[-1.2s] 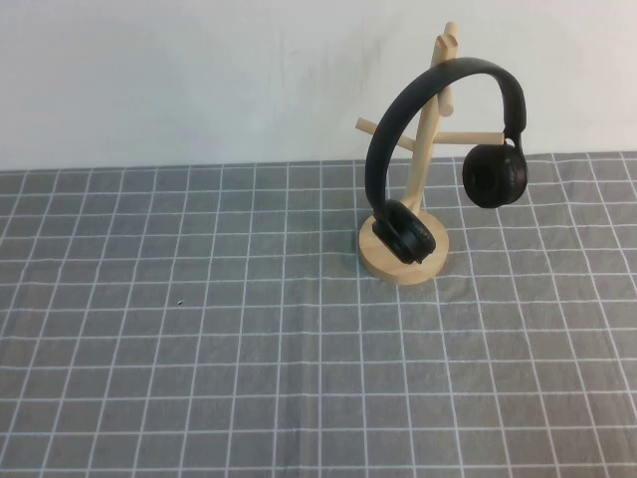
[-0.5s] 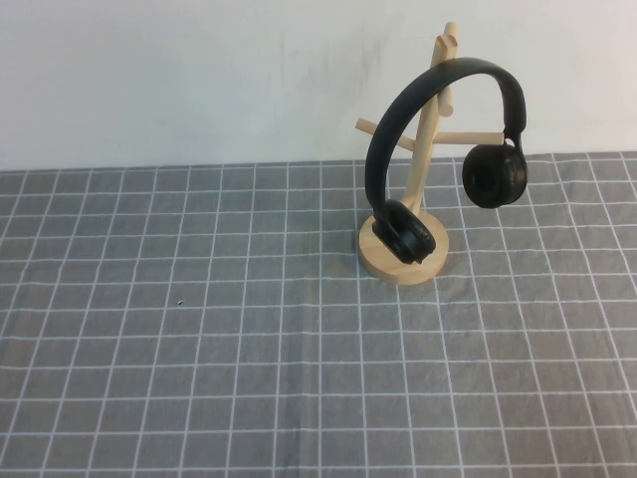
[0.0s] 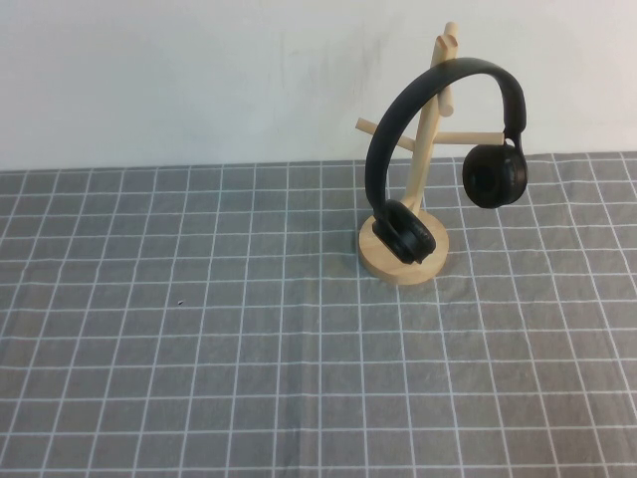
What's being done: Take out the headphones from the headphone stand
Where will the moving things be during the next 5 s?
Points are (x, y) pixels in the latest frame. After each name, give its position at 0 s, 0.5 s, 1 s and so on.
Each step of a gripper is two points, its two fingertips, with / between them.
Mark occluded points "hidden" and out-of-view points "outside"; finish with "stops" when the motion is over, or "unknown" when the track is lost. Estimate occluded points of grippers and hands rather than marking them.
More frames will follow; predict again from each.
black headphones: (445, 159) (445, 159) (445, 159) (445, 159) (445, 159) (445, 159) (445, 159) (445, 159) (445, 159) (524, 141) (587, 408)
robot's right gripper: outside outside outside outside outside outside (524, 104)/(572, 78) (491, 77)/(533, 54) (509, 39)/(509, 39) (623, 66)/(623, 66) outside

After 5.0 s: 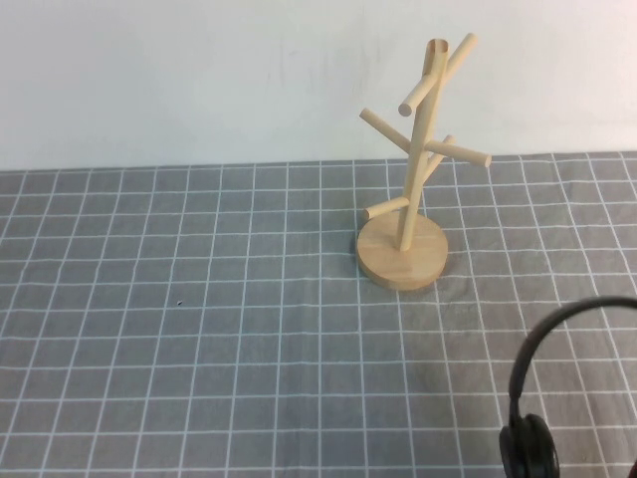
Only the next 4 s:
black headphones: (587, 408) (567, 400) stops
robot's right gripper: outside (610, 391)/outside outside outside outside outside outside outside outside

